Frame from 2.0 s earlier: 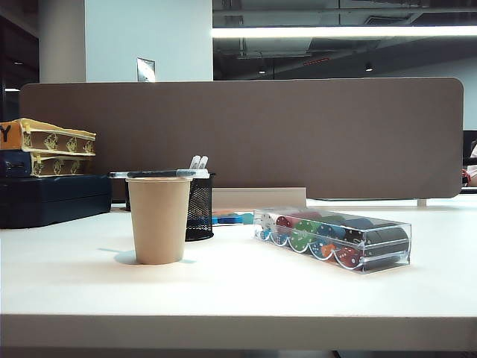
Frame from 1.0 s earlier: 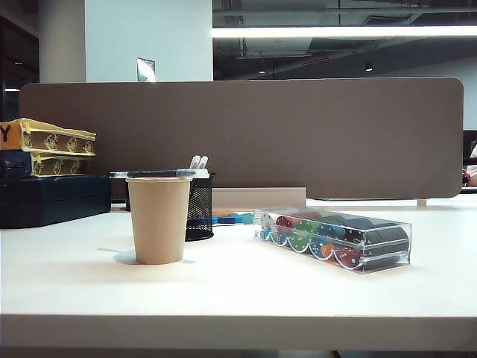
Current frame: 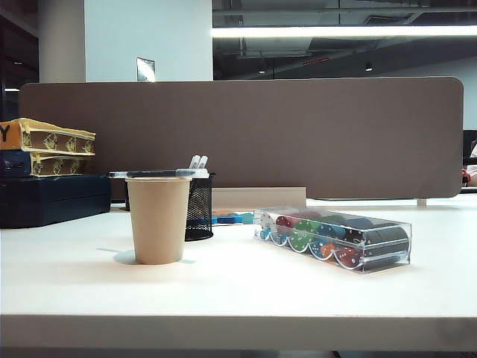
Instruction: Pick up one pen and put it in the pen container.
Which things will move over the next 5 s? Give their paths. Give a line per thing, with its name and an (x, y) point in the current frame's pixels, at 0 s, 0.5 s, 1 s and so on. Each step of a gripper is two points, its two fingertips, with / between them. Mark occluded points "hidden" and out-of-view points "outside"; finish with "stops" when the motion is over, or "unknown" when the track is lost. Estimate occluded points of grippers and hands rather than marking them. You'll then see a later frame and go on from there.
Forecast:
robot's left gripper: outside outside (12, 70)/(23, 54) (65, 111)/(75, 96) (71, 141)/(81, 125) (82, 148)/(92, 131) (90, 174)/(99, 155) (91, 177)/(101, 155) (105, 178)/(116, 152) (115, 188)/(126, 161) (121, 187)/(130, 161)
robot's right gripper: outside outside outside (406, 24)/(422, 35) (392, 48)/(408, 57) (356, 72)/(370, 82) (340, 90)/(355, 99) (334, 82)/(348, 91) (331, 92)/(345, 100) stops

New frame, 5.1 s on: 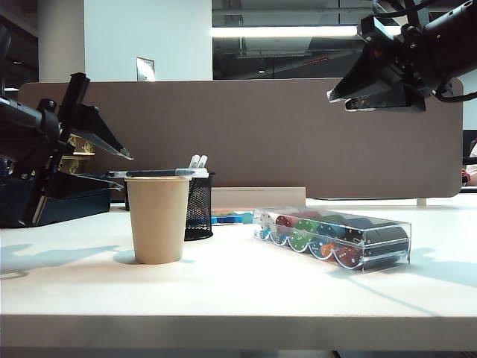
black pen with clear cap: (159, 174) (159, 174) (159, 174) (160, 173) (160, 171) (161, 165) (167, 144) (174, 113) (178, 101) (178, 108) (176, 98)
robot's left gripper: (121, 185)/(130, 160) (127, 191)/(136, 165) (132, 183)/(139, 161) (132, 185)/(137, 170) (133, 182)/(135, 175) (137, 170)/(138, 167) (142, 148)/(143, 144) (157, 96)/(157, 92) (158, 90)/(159, 86) (159, 83)/(160, 80) (163, 66)/(165, 64)
robot's right gripper: (332, 94)/(346, 103) (332, 96)/(346, 105) (332, 97)/(346, 106) (332, 99)/(347, 107) (332, 100)/(347, 109) (332, 102)/(347, 111) (332, 106)/(346, 114) (332, 108)/(346, 117) (321, 79)/(334, 91) (316, 68)/(329, 80) (307, 67)/(319, 80)

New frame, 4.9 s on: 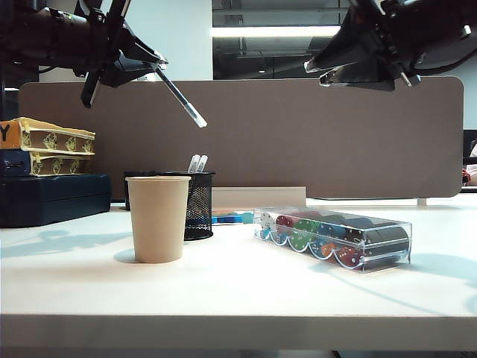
black pen with clear cap: (179, 95) (164, 112) (156, 125) (153, 121) (154, 138) (163, 148) (171, 167) (170, 184) (173, 185) stops
robot's left gripper: (164, 66)/(165, 63) (155, 82)/(157, 80) (147, 86)/(149, 84) (153, 76)/(155, 75) (155, 98)/(157, 97) (160, 109)/(162, 108) (172, 120)/(175, 119) (174, 148)/(176, 147) (174, 154)/(179, 152) (173, 153)/(183, 149) (173, 106)/(185, 100)
robot's right gripper: (309, 66)/(321, 78) (297, 85)/(309, 97) (282, 89)/(293, 100) (281, 93)/(293, 103) (274, 89)/(286, 100) (273, 107)/(284, 117) (273, 107)/(284, 117) (273, 110)/(285, 120) (273, 111)/(285, 121) stops

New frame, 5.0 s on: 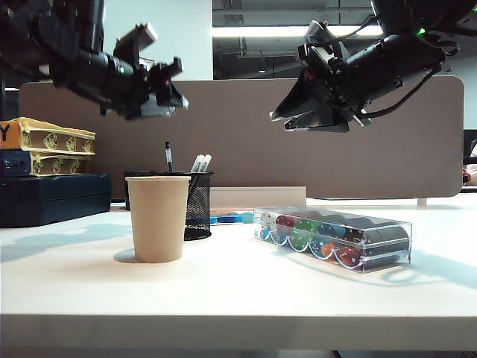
robot's left gripper: (174, 110)/(186, 104) (168, 105)/(181, 99) (158, 96)/(171, 91) (148, 81)/(161, 75) (123, 90)/(137, 85) (109, 105)/(125, 100) (74, 104)/(92, 99) (41, 129)/(61, 124) (28, 127)/(49, 122) (16, 150)/(37, 145) outside/(18, 191)
robot's right gripper: (274, 114)/(285, 124) (274, 104)/(286, 113) (312, 81)/(324, 89) (332, 60)/(344, 68) (350, 67)/(363, 74) (381, 59)/(397, 63) (411, 57)/(429, 60) (435, 68)/(454, 70) (475, 82)/outside outside outside

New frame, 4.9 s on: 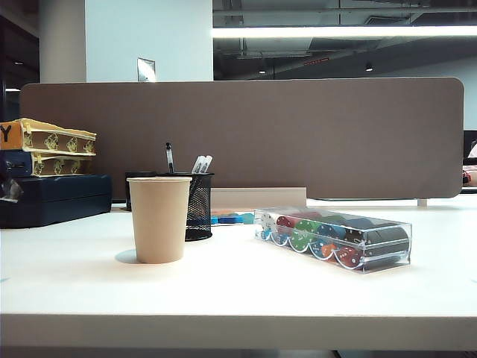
robot's left gripper: outside/(19, 189) outside/(13, 202) outside/(12, 189) outside/(18, 164) outside/(18, 164) outside/(11, 185) outside/(11, 185) outside/(9, 181) outside/(6, 135) outside outside

